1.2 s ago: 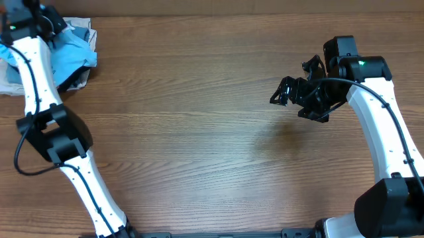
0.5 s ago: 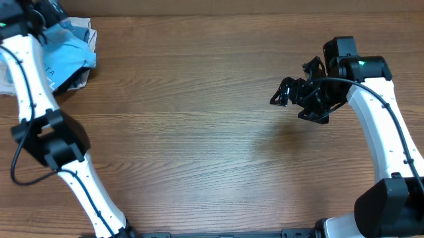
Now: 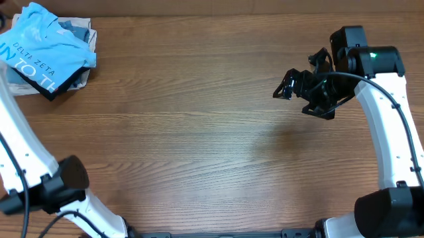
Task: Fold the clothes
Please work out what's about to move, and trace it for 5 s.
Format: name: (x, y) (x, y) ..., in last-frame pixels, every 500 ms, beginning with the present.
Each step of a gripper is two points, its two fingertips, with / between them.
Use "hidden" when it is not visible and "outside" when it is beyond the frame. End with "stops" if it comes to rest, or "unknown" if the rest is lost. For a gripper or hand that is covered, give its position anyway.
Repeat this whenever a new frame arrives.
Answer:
robot's left gripper: outside (35, 28)/(67, 8) (52, 94)/(105, 99) (106, 180)/(157, 194) (102, 184)/(153, 195) stops
robot's right gripper: (275, 97)/(303, 110) (295, 118)/(327, 127) (320, 172)/(357, 173) (338, 178)/(375, 187) (345, 166)/(382, 176) (341, 175)/(378, 186) (341, 177)/(378, 189) (333, 141)/(370, 145) (296, 136)/(329, 127) (296, 134)/(330, 128) (296, 136)/(329, 133)

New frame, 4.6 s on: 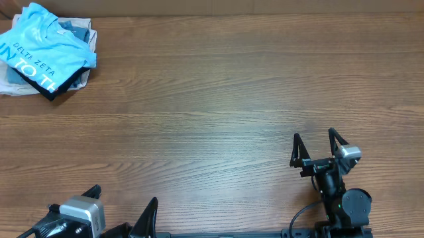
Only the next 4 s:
robot's left gripper: (100, 184)/(151, 194) (100, 184)/(151, 194) (100, 184)/(151, 194) (92, 176)/(139, 177) (113, 136)/(152, 145) (105, 137)/(141, 135) (103, 143)/(137, 137) stops

